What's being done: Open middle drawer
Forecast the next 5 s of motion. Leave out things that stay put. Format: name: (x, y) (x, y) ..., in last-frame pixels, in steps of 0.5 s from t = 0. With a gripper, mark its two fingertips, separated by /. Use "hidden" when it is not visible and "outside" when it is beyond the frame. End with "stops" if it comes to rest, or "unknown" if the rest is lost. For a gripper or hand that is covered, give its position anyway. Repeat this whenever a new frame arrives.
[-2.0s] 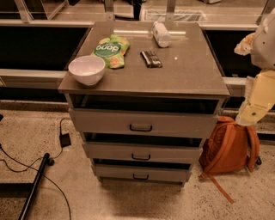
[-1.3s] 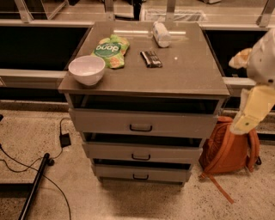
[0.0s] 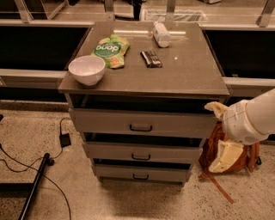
robot gripper: (205, 107)/(211, 170) (194, 126)/(203, 184) (190, 133)/(201, 187) (182, 135)/(193, 187) (169, 142)/(177, 187) (169, 146)/(173, 187) (171, 145)/(173, 184) (175, 142)/(175, 178) (175, 143)/(174, 173) (175, 143)/(173, 167) (174, 147)/(172, 165)

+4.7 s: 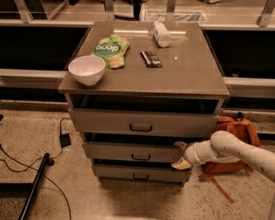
gray drawer with black handle: (142, 149) (141, 152) (141, 154) (141, 156) (141, 156) (141, 156) (141, 158) (140, 162) (140, 165) stops
robot gripper: (174, 144)/(172, 165) (173, 149)/(172, 165) (173, 154)/(172, 165) (173, 151)/(172, 170) (177, 140)/(175, 180) (176, 153)/(176, 182) (175, 162)/(177, 186) (176, 170)/(179, 191) (178, 178)/(181, 195) (179, 179)/(181, 193) (176, 171)/(177, 178)

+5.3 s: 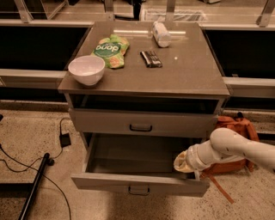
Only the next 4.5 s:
gray drawer with black handle: (140, 166) (140, 166) (140, 166) (140, 168) (140, 170) (140, 172) (140, 174) (140, 177) stops
robot gripper: (174, 165)/(175, 168) (172, 169)/(173, 171) (170, 172)/(171, 175) (170, 175)/(171, 178) (170, 178)/(172, 181) (171, 182)/(172, 185) (171, 186)/(173, 189) (171, 191)/(173, 195) (175, 187)/(176, 192) (177, 185)/(179, 190)

